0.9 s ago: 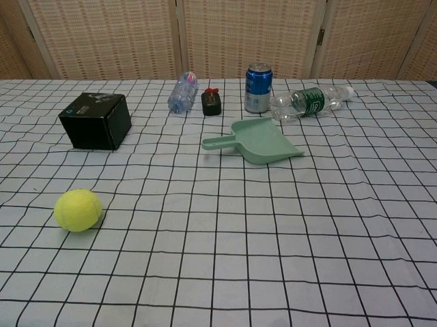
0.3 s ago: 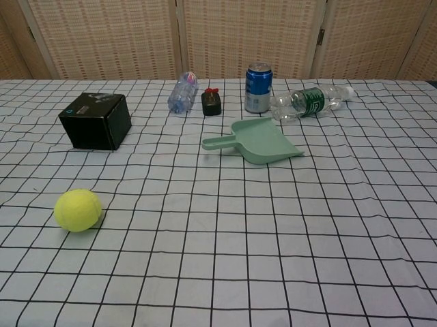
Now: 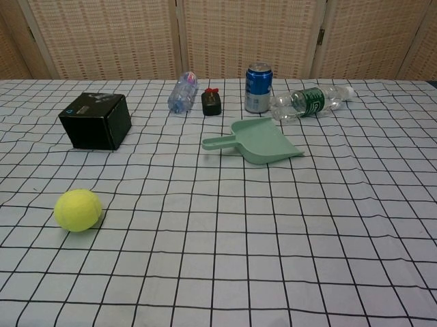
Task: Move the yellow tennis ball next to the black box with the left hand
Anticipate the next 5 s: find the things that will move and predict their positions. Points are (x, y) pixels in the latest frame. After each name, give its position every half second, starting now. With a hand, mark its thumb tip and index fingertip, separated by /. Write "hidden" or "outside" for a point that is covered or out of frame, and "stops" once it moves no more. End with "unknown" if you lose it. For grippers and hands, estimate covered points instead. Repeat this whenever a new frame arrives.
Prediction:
yellow tennis ball: (78, 210) (78, 210) (78, 210) (78, 210) (78, 208) (80, 200) (79, 187) (81, 174) (85, 159) (89, 153) (91, 145)
left robot hand: outside outside outside (46, 225)/(17, 270) (52, 219)/(24, 266) (64, 216)/(36, 261) (69, 213)/(37, 250) (74, 198)/(42, 230) (78, 184)/(46, 211) (86, 171)/(53, 194) (90, 169)/(63, 183)

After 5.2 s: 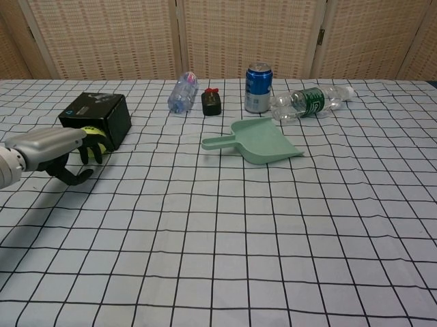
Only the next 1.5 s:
yellow tennis ball: (91, 141) (93, 126) stops
robot's left hand: (97, 164) (100, 154) (93, 153) (27, 160)

